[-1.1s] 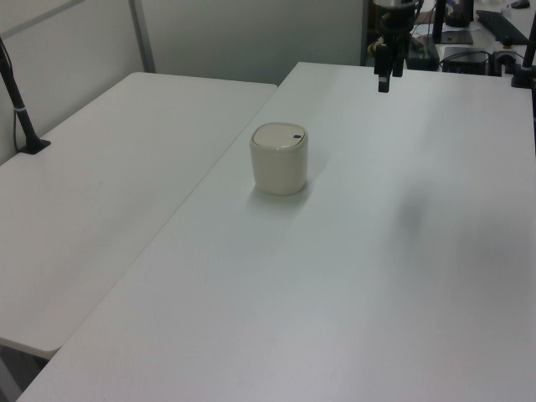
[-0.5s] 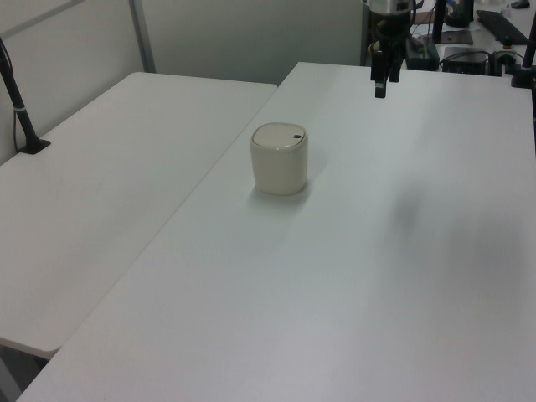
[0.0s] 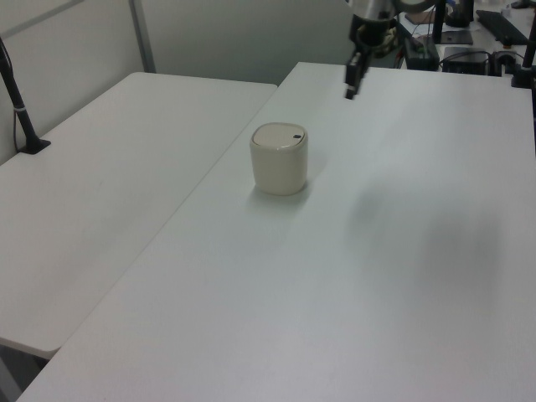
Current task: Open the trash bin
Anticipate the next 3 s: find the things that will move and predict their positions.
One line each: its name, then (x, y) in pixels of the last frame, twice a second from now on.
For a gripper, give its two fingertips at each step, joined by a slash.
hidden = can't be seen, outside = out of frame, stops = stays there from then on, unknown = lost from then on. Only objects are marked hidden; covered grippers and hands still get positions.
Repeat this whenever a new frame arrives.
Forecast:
gripper: (357, 93)/(353, 99) (301, 102)/(300, 102) (296, 130)/(296, 130) (296, 136)/(296, 136) (296, 137)/(296, 137) (306, 128)/(302, 134) (370, 86)/(359, 101)

